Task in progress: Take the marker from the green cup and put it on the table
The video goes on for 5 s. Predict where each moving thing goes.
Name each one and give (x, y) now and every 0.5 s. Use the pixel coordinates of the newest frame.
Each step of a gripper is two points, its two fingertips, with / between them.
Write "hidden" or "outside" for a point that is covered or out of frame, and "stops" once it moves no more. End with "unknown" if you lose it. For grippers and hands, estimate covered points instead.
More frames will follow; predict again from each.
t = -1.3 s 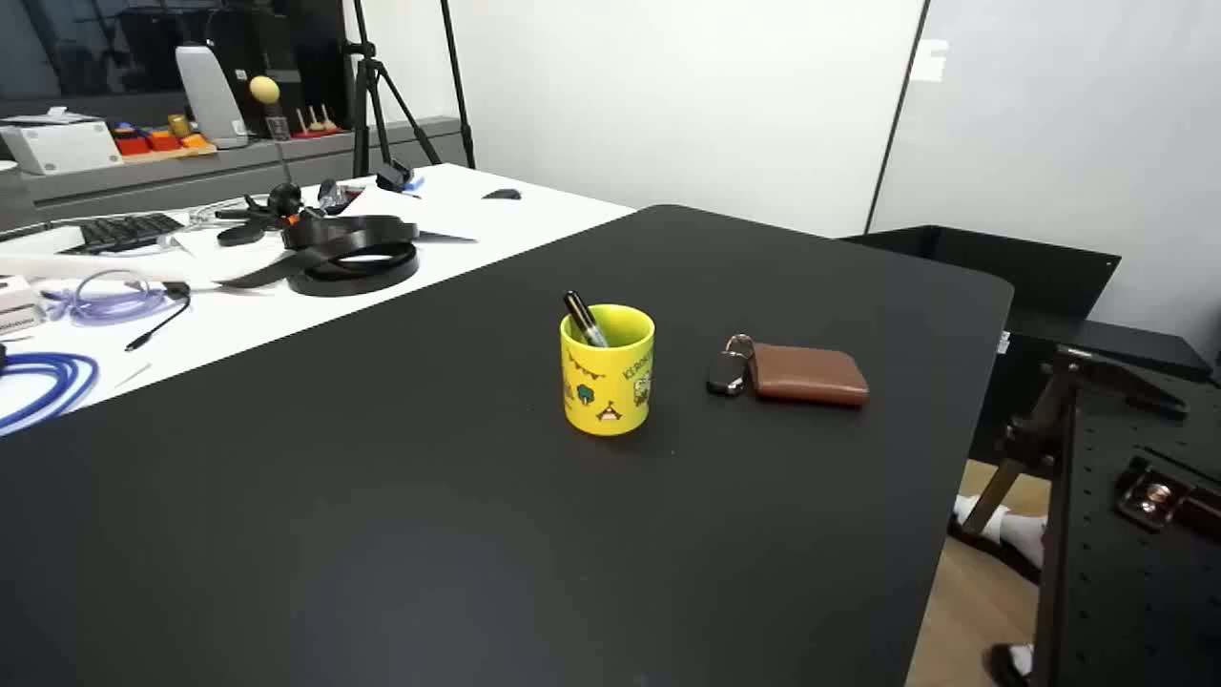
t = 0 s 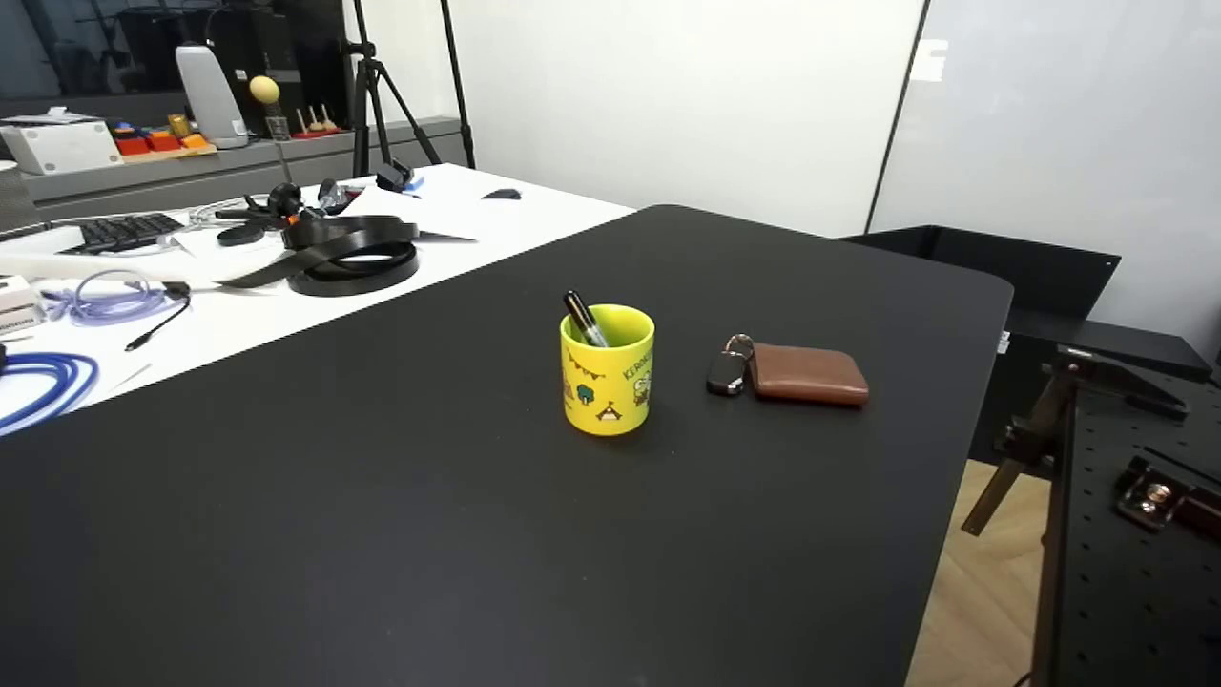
gray marker with black cap: (603, 349) (603, 349) (603, 349) (603, 349) (603, 349) (603, 349) (603, 349) (603, 349) (601, 351) (603, 349) (606, 315)
gripper: outside outside (715, 0)/outside (621, 53)/(580, 66) (543, 160)/(502, 187) (534, 181)/(493, 210) (552, 240)/(515, 275) (573, 280)/(537, 317) (570, 309)/(546, 331) (571, 308)/(562, 316) (572, 274)/(562, 281)

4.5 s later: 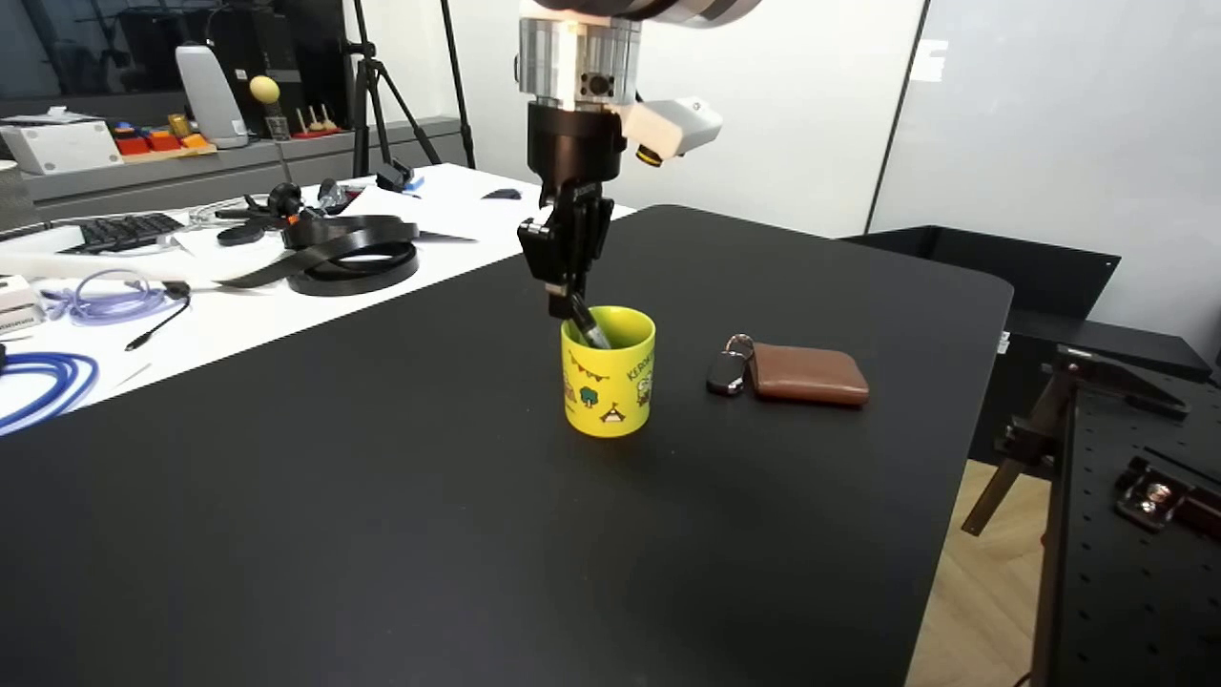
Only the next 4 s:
gray marker with black cap: (603, 349) (606, 313) (616, 241) (665, 217) (659, 243) (647, 280) (639, 311) (634, 331) (632, 343)
gripper: (572, 308)/(562, 315) (571, 269)/(562, 277) (578, 188)/(567, 194) (638, 165)/(628, 168) (645, 198)/(633, 200) (630, 239)/(618, 241) (625, 275)/(613, 276) (621, 289)/(602, 289) (636, 281)/(592, 280)

